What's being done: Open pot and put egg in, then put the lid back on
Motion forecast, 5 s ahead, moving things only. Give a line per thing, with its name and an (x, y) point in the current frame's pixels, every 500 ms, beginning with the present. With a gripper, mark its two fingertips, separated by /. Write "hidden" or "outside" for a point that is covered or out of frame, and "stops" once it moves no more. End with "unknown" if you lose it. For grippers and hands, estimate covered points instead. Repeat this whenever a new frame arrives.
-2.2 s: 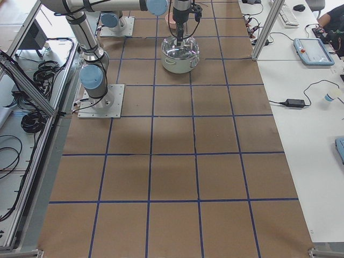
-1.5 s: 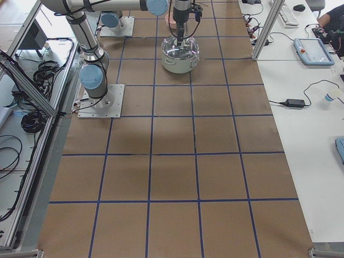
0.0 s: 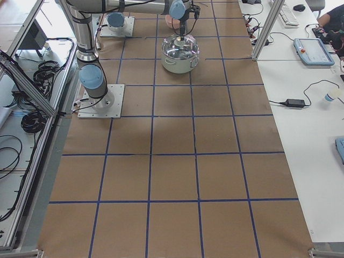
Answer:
glass pot lid: (181, 47) (181, 47) (181, 47) (181, 47) (184, 43) (187, 40) (190, 43) (192, 46) (193, 49) stops
robot's left gripper: (175, 5)/(178, 11) (175, 8)/(177, 14) (175, 10)/(177, 15) (175, 11)/(177, 17) (176, 15)/(178, 21) (175, 16)/(177, 22) (175, 17)/(177, 22) (174, 18)/(176, 23) (174, 19)/(176, 24) stops
robot's right gripper: (183, 31)/(182, 40) (181, 35)/(181, 44) (181, 37)/(180, 45) (181, 39)/(180, 44) (182, 37)/(182, 41) (188, 32)/(187, 37) (191, 35)/(190, 40) (193, 37)/(192, 43) (194, 40)/(193, 46) stops

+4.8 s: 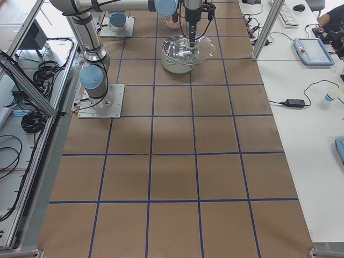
robot's left gripper: (173, 20)/(175, 25) (174, 21)/(176, 25) (175, 22)/(176, 24) (175, 21)/(176, 24) (178, 18)/(179, 20) (183, 8)/(184, 11) (186, 12)/(188, 15) (189, 26)/(189, 29) (188, 34)/(188, 37) (188, 40)/(187, 44) (189, 40)/(189, 44)

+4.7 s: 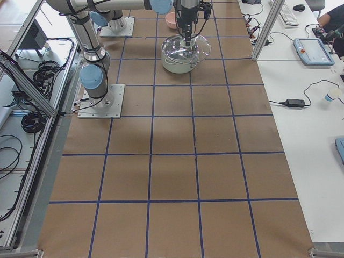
glass pot lid: (188, 49) (187, 48) (187, 48) (186, 43) (184, 39) (183, 39) (182, 41) (182, 43) (182, 44) stops
robot's left gripper: (188, 42)/(188, 45) (191, 35)/(190, 42) (190, 12)/(190, 19) outside outside outside outside stops
robot's right gripper: (188, 39)/(188, 45) (188, 40)/(187, 46) (188, 38)/(187, 44) (189, 32)/(189, 38) (186, 28)/(186, 33) (183, 32)/(183, 37) (183, 35)/(183, 39) stops

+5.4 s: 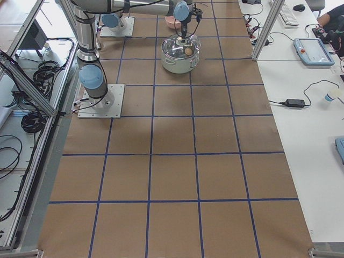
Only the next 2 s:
robot's right gripper: (183, 36)/(183, 43) (186, 35)/(186, 41) (198, 24)/(197, 32) (198, 25)/(197, 34) (199, 28)/(198, 38)

